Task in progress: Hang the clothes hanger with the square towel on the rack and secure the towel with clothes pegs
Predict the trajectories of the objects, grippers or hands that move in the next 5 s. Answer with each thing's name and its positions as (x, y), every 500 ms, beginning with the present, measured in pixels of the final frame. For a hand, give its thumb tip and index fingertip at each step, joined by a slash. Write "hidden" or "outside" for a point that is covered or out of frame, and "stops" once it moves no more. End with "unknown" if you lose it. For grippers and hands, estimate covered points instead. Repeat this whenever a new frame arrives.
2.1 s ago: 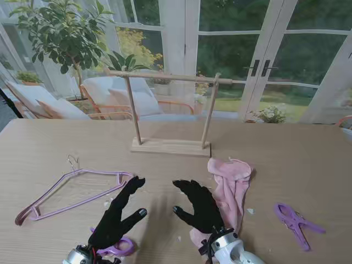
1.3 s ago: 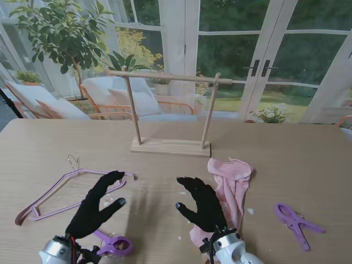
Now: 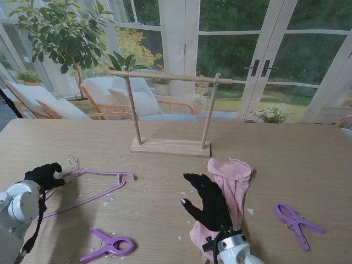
purple clothes hanger: (75, 191) (75, 191) (78, 190) (79, 182) (75, 168) (83, 156) (114, 153) (132, 149) (142, 149) (152, 148) (151, 148)
left robot hand: (63, 182)/(61, 169) (60, 187)/(59, 177) (63, 186)/(62, 178) (62, 176)/(59, 169) (61, 164)/(57, 158) (68, 158)/(64, 149) (92, 154)/(87, 147) (107, 151)/(102, 144) (116, 150)/(111, 143) (125, 148)/(119, 142) (126, 148)/(120, 141)
right robot hand: (183, 201)/(184, 175) (183, 201)/(184, 175) (183, 200)/(184, 175) (184, 200)/(185, 174) (183, 199)/(184, 174) (186, 199)/(186, 173) (199, 197)/(198, 172) (209, 196)/(213, 175) (216, 194)/(225, 180) (222, 193)/(237, 185) (222, 193)/(232, 179)

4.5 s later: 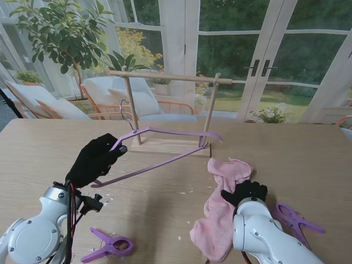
purple clothes hanger: (152, 148) (151, 148) (151, 148) (152, 148) (158, 150) (164, 154) (169, 156) (177, 160) (178, 160) (179, 159) (179, 156)
pink square towel: (223, 206) (222, 206) (221, 205) (221, 204) (220, 198) (215, 182) (208, 160) (205, 160) (200, 162) stops
left robot hand: (125, 148)/(119, 142) (126, 148)/(120, 141) (126, 147)/(120, 141) (130, 147)/(124, 141) (139, 149)/(133, 143) (147, 151)/(140, 146) (152, 154)/(144, 149) (161, 156)/(153, 152) (163, 154)/(155, 151) (165, 154)/(157, 151) (166, 152)/(158, 149)
right robot hand: (222, 193)/(237, 185) (222, 193)/(232, 178) (222, 193)/(227, 172) (224, 190)/(225, 165) (228, 177)/(224, 154) (220, 154)/(215, 133) (214, 126)/(210, 107) (209, 124)/(207, 104) (206, 128)/(203, 108) (205, 125)/(204, 106) (205, 129)/(203, 111)

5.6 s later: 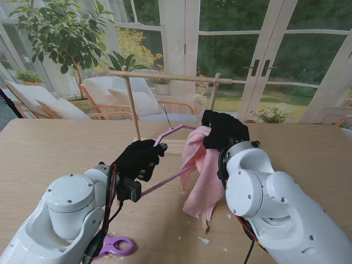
purple clothes hanger: (180, 150) (184, 155) (182, 149) (180, 145) (180, 140) (180, 136) (182, 137) (187, 137) (194, 137) (202, 134) (211, 125)
pink square towel: (203, 171) (200, 166) (197, 172) (196, 180) (196, 184) (194, 182) (195, 183) (196, 184) (199, 186) (204, 184) (206, 177)
left robot hand: (166, 146)/(157, 143) (171, 152)/(162, 148) (167, 145)/(159, 143) (166, 141)/(158, 140) (166, 139)/(158, 136) (167, 136)/(159, 131) (167, 137)/(159, 128) (170, 136)/(163, 125) (178, 126)/(175, 117) (177, 113)/(178, 100) (154, 123)/(159, 111)
right robot hand: (205, 140)/(203, 123) (201, 134)/(199, 116) (195, 142)/(195, 126) (184, 153)/(193, 136) (188, 149)/(198, 127) (202, 141)/(207, 114) (205, 137)/(208, 110) (196, 135)/(203, 115) (199, 125)/(209, 116) (205, 123)/(214, 117) (215, 114)/(223, 109)

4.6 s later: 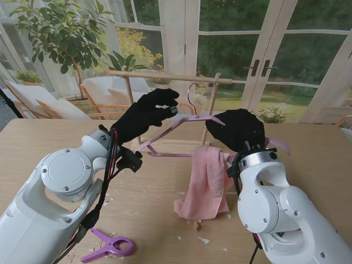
purple clothes hanger: (204, 134) (213, 122) (210, 117) (206, 117) (207, 118) (210, 122) (210, 121) (210, 117) (209, 112) (209, 111) (206, 112)
pink square towel: (205, 184) (206, 174) (203, 172) (201, 172) (201, 174) (192, 179) (190, 169) (184, 176) (195, 170) (197, 168) (196, 167)
left robot hand: (176, 110)/(178, 95) (147, 127)/(153, 116) (166, 161)/(171, 141) (184, 175)/(185, 153) (191, 169)/(188, 155) (188, 156)/(185, 145) (188, 141)/(183, 131) (183, 162)/(177, 147) (186, 173)/(184, 152) (169, 165)/(180, 149) (173, 162)/(178, 149)
right robot hand: (207, 123)/(215, 117) (218, 111)/(226, 106) (215, 106)/(224, 101) (212, 106)/(221, 100) (214, 107)/(222, 102) (217, 108)/(225, 103) (218, 108)/(227, 103) (222, 101)/(230, 97) (222, 97)/(230, 94) (221, 97)/(230, 94) (216, 99)/(225, 95)

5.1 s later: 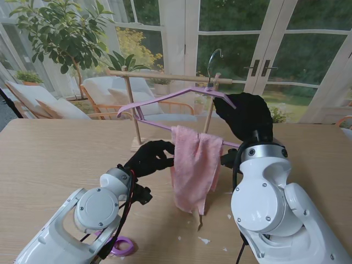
purple clothes hanger: (205, 112) (200, 113) (209, 117) (209, 122) (206, 121) (205, 116) (207, 113) (205, 116) (200, 120) stops
pink square towel: (195, 167) (192, 167) (187, 169) (183, 158) (186, 162) (186, 164) (191, 163) (196, 167) (197, 172) stops
left robot hand: (175, 162)/(177, 150) (176, 157)/(175, 141) (169, 147)/(166, 135) (179, 127)/(174, 116) (185, 126)/(180, 116) (174, 135)/(170, 124) (169, 148)/(170, 133) (167, 153)/(173, 137) (166, 146)/(174, 132) (171, 147)/(176, 136) (174, 147)/(178, 138)
right robot hand: (215, 100)/(224, 96) (210, 102)/(219, 97) (220, 103)/(229, 99) (220, 107)/(229, 104) (220, 105)/(230, 105) (222, 99)/(232, 100) (222, 96)/(233, 98) (219, 100)/(229, 101) (212, 104)/(223, 105) stops

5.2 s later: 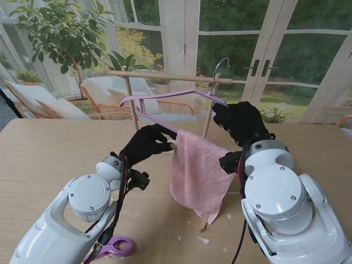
purple clothes hanger: (202, 120) (202, 121) (205, 123) (208, 125) (206, 126) (203, 128) (204, 123) (205, 119) (203, 123) (198, 125) (196, 126)
pink square towel: (200, 173) (198, 173) (194, 170) (188, 166) (184, 164) (186, 164) (191, 167) (191, 164) (195, 167) (192, 171) (192, 173)
left robot hand: (174, 146)/(179, 137) (176, 148)/(176, 138) (174, 139)/(172, 132) (170, 128)/(167, 123) (172, 122)/(169, 117) (177, 124)/(173, 118) (174, 132)/(170, 126) (164, 137)/(162, 129) (156, 140)/(159, 127) (162, 143)/(169, 123) (171, 153)/(178, 123)
right robot hand: (213, 105)/(224, 105) (214, 105)/(225, 105) (218, 106)/(229, 106) (222, 108)/(234, 108) (220, 109)/(232, 110) (216, 111)/(227, 111) (217, 107)/(229, 108) (219, 103)/(231, 104) (215, 107)/(227, 107) (210, 109)/(221, 109) (208, 110)/(219, 110)

